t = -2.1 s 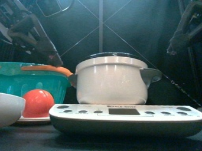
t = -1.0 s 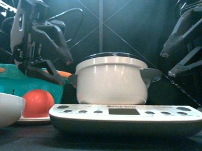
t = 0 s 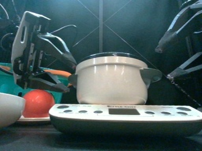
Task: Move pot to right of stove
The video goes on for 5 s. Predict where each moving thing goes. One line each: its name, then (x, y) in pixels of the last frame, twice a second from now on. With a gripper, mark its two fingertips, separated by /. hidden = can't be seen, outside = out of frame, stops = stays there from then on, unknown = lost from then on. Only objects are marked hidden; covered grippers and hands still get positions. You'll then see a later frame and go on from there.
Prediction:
cream pot with dark lid: (112, 79) (114, 79) (115, 79) (115, 79) (115, 79) (115, 79) (115, 79) (114, 79) (112, 81) (110, 82) (110, 82)
orange toy fruit: (39, 104) (40, 104) (37, 104) (33, 103) (30, 103) (29, 103) (28, 103) stops
left gripper: (75, 67)/(68, 90) (78, 67)/(71, 90) (74, 63)/(68, 87) (68, 58)/(63, 82) (67, 58)/(63, 82) (70, 63)/(65, 86) (73, 67)/(68, 90) (75, 70)/(69, 91) (75, 72)/(70, 91) (75, 74)/(70, 90) (75, 75)/(71, 90)
right gripper: (157, 51)/(169, 77) (158, 52)/(168, 76) (160, 56)/(170, 78) (163, 60)/(173, 81) (163, 60)/(172, 82) (161, 59)/(170, 81) (159, 57)/(167, 81) (155, 58)/(164, 81) (150, 62)/(159, 83) (145, 66)/(155, 85) (141, 70)/(151, 87)

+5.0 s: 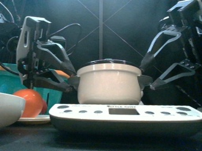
cream pot with dark lid: (110, 82) (107, 82) (107, 82) (109, 81) (114, 81) (123, 80) (132, 79) (146, 77) (160, 72) (172, 75) (184, 79)
left gripper: (75, 75)/(71, 90) (73, 75)/(69, 89) (72, 73)/(69, 87) (74, 70)/(72, 83) (80, 72)/(78, 84) (89, 76)/(86, 85) (98, 78)/(96, 86) (113, 75)/(110, 81) (129, 74)/(126, 79) (141, 75)/(138, 81) (153, 77)/(149, 84)
right gripper: (141, 70)/(151, 87) (140, 72)/(150, 90) (143, 79)/(147, 87) (144, 78)/(148, 86) (149, 75)/(152, 82) (156, 69)/(159, 75) (165, 65)/(169, 70) (180, 65)/(185, 70) (188, 57)/(194, 61) outside outside

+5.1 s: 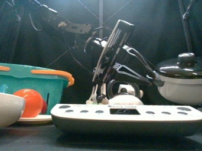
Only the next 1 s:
cream pot with dark lid: (187, 80) (191, 90) (195, 99)
left gripper: (155, 77)/(151, 84) (158, 82)/(154, 88) (160, 87)/(156, 93)

